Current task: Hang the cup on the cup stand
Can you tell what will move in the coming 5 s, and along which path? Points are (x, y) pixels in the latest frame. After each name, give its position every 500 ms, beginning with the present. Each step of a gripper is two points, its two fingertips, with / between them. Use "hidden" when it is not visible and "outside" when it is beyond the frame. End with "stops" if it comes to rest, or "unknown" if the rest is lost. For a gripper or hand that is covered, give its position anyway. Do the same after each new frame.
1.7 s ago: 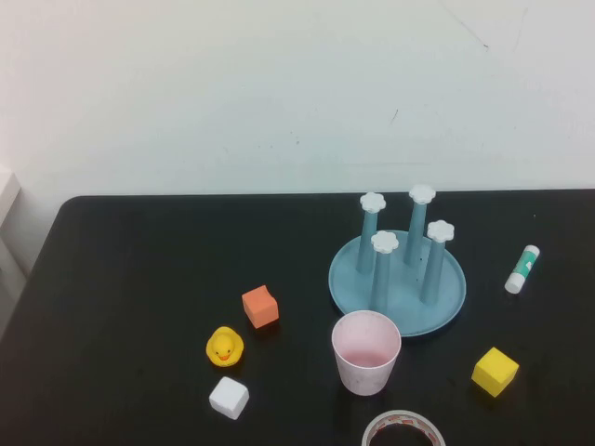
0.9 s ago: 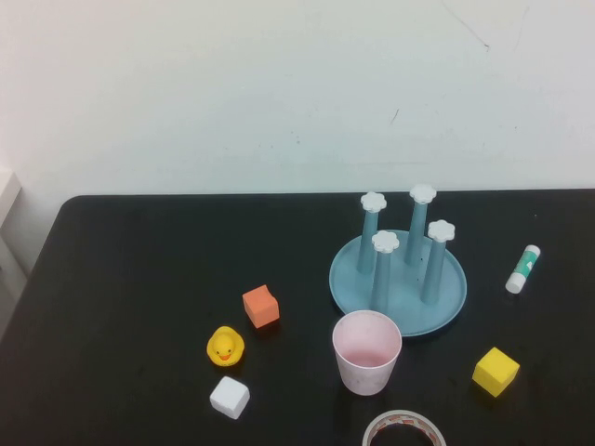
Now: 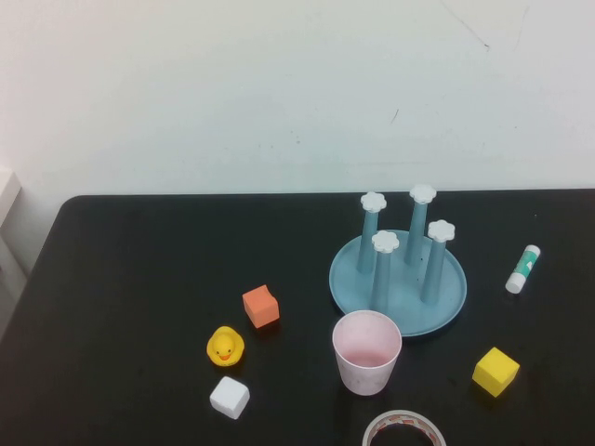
pink plastic cup: (366, 352) (366, 352) (366, 352) (366, 352) (366, 352) (366, 352) (366, 352) (366, 352) (372, 354) (336, 316) (246, 267)
robot's left gripper: outside outside outside outside outside outside (13, 422)/(13, 422) (22, 420)/(22, 420) (15, 386)/(15, 386) outside outside
robot's right gripper: outside outside outside outside outside outside (502, 332)/(517, 329) (373, 314)/(399, 306) (379, 345)/(395, 340) (352, 327)/(353, 326) (270, 174)/(271, 174)

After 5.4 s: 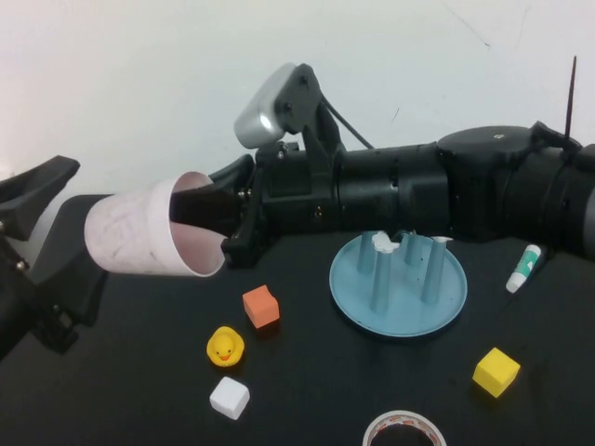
pink plastic cup: (155, 227) (145, 208) (133, 195) (129, 201) (132, 210) (117, 229) (112, 224) (116, 178) (120, 133) (206, 150) (286, 173)
robot's left gripper: (150, 235)/(108, 163) (153, 225)/(105, 154) (159, 231)/(114, 159) (152, 223)/(118, 165) (151, 221)/(123, 167) (152, 216)/(122, 161) (149, 213)/(123, 162) (110, 173)/(98, 135) (133, 41)/(178, 59) (234, 55)/(293, 117) (316, 118)/(364, 146)
robot's right gripper: (165, 198)/(166, 196) (151, 170)/(152, 168) (138, 147)/(140, 145) (130, 166)/(131, 164) (128, 182)/(133, 173) (117, 190)/(119, 187) (114, 196)/(120, 186) (139, 236)/(157, 196) (399, 315)/(406, 298) (591, 389)/(591, 388) outside

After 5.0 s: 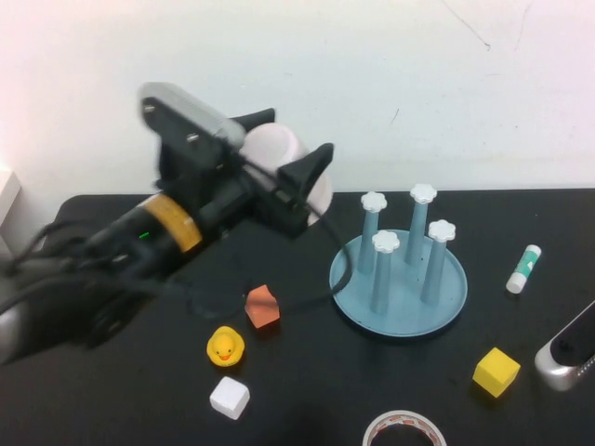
pink plastic cup: (286, 173) (342, 152) (360, 169) (369, 198) (356, 173) (359, 175) (364, 207) (359, 221) (365, 222) (358, 223) (356, 224)
robot's left gripper: (316, 118)/(364, 146) (372, 102)/(413, 121) (392, 124)/(428, 142) (418, 157)/(451, 184) (397, 142)/(433, 166) (404, 135)/(442, 157) (392, 155)/(438, 175) (432, 37)/(433, 38) outside outside outside

